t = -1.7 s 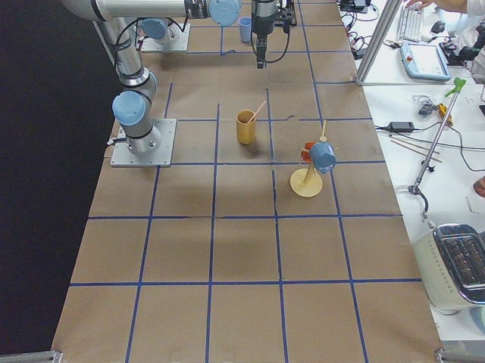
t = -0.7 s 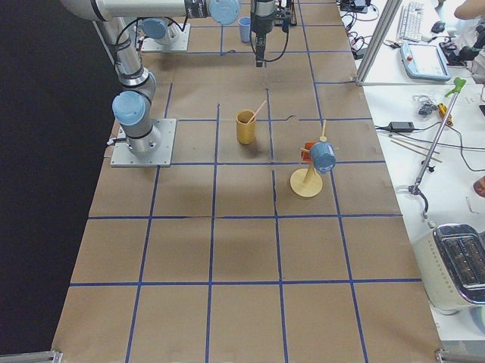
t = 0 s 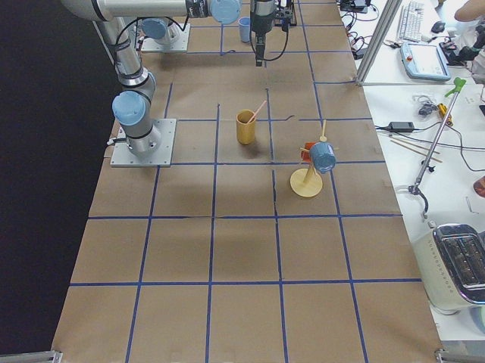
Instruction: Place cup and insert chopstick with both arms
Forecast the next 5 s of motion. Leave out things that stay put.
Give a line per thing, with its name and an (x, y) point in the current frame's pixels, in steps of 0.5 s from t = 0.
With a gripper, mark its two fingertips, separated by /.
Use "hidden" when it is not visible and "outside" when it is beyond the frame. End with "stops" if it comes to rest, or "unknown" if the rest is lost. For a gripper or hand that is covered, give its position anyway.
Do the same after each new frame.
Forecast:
light blue cup: (246, 30) (246, 30) (246, 30) (246, 30) (246, 30) hidden hidden hidden hidden hidden (263, 50)
right gripper: (259, 67)/(259, 64) (259, 67)/(259, 65) (259, 67)/(259, 65) (260, 69)/(260, 67) (261, 73)/(261, 71) (263, 88)/(263, 85) (266, 103)/(266, 99) (266, 111)/(266, 107) (265, 109)/(265, 106) (264, 108)/(264, 105) (264, 105)/(264, 103)
left gripper: outside outside outside outside outside outside outside (250, 26)/(250, 23) (256, 31)/(256, 28) (263, 36)/(263, 33) (267, 44)/(267, 41)

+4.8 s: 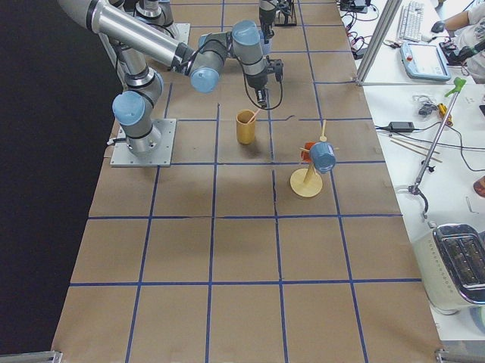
light blue cup: (264, 45) (262, 61) (262, 73) stops
pink chopstick: (253, 117) (254, 115) (254, 109) (256, 90) (257, 71) (265, 58) (274, 45) (279, 42) (277, 51) (275, 55) (272, 60)
right gripper: (263, 107)/(263, 104) (267, 101)/(267, 99) (271, 91)/(271, 89) (274, 72)/(274, 71) (277, 53)/(277, 52) (284, 42)/(284, 40) (292, 31)/(292, 29) (297, 29)/(297, 28) (296, 39)/(296, 37) (295, 41)/(295, 39) (294, 44)/(294, 42)
left gripper: (268, 39)/(268, 36) (265, 55)/(265, 52) (265, 62)/(265, 59) (268, 49)/(268, 46) (271, 35)/(271, 32) (273, 28)/(273, 25) (275, 22)/(275, 19) stops

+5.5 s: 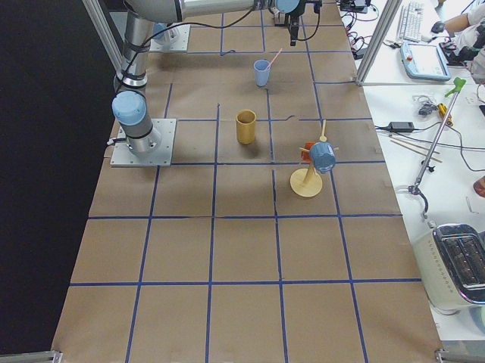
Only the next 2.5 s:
right gripper: (293, 46)/(293, 44) (284, 53)/(284, 51) (276, 61)/(276, 58) (273, 63)/(273, 61) stops

